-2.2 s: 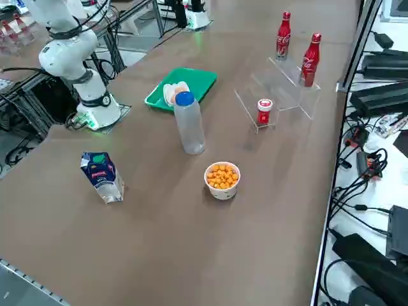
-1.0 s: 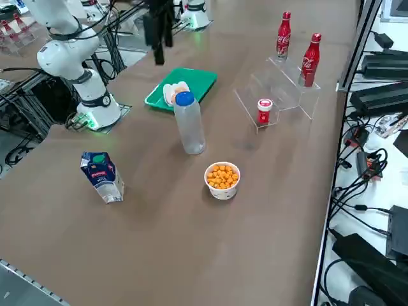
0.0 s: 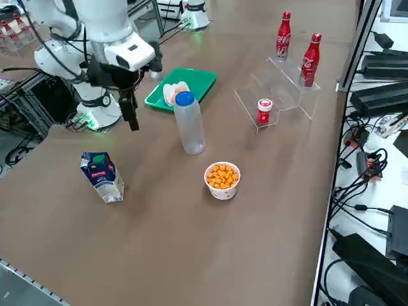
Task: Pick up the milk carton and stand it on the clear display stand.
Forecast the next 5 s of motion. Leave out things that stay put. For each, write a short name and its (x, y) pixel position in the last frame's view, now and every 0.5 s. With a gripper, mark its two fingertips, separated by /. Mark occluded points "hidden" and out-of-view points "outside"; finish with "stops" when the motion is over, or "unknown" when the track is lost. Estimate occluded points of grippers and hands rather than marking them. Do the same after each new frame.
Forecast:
blue and white milk carton: (103, 177) (103, 177) (103, 177) (103, 177) (103, 177) (103, 177) (103, 177) (103, 177) (103, 177) (103, 173) (103, 167)
gripper: (135, 129)/(135, 107) (128, 143)/(125, 122) (119, 155)/(118, 133) (110, 161)/(110, 140) (107, 163)/(107, 142) (99, 167)/(100, 146) (97, 169)/(97, 149) (98, 173)/(98, 153) (100, 176)/(99, 156) (99, 176)/(99, 162) (99, 172)/(99, 160)

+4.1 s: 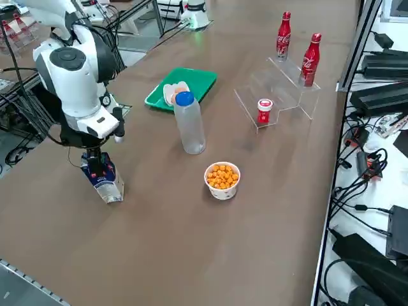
blue and white milk carton: (103, 177) (103, 172) (103, 166) (113, 146) (134, 116) (157, 92) (189, 73) (210, 62) (226, 55) (242, 49) (256, 49)
gripper: (100, 176)/(99, 158) (99, 175)/(99, 162) (99, 169)/(98, 157) (108, 141)/(106, 130) (133, 101)/(130, 93) (154, 74)/(151, 68) (190, 56)/(186, 49) (217, 44)/(214, 39) (230, 39)/(227, 33) (245, 37)/(242, 31) (258, 37)/(254, 31)

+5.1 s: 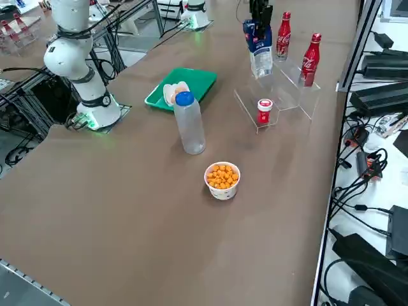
blue and white milk carton: (259, 48) (263, 55) (268, 61) (271, 64) (274, 65) stops
gripper: (260, 38)/(256, 33) (268, 46)/(264, 41) (272, 52)/(267, 46) (272, 57)/(268, 51) (277, 57)/(271, 51) (282, 60)/(273, 49) (283, 58)/(274, 48) (284, 57)/(275, 47) (285, 54)/(276, 44) (285, 48)/(276, 39) (287, 38)/(277, 29)

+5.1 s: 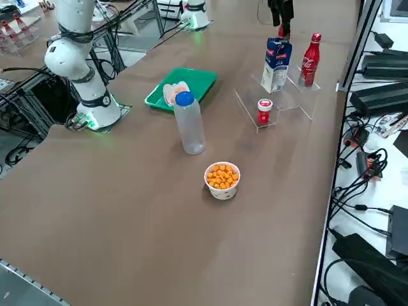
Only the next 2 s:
gripper: (287, 33)/(277, 24) (272, 10)/(266, 1) (241, 4)/outside (208, 10)/outside (195, 16)/(206, 4)

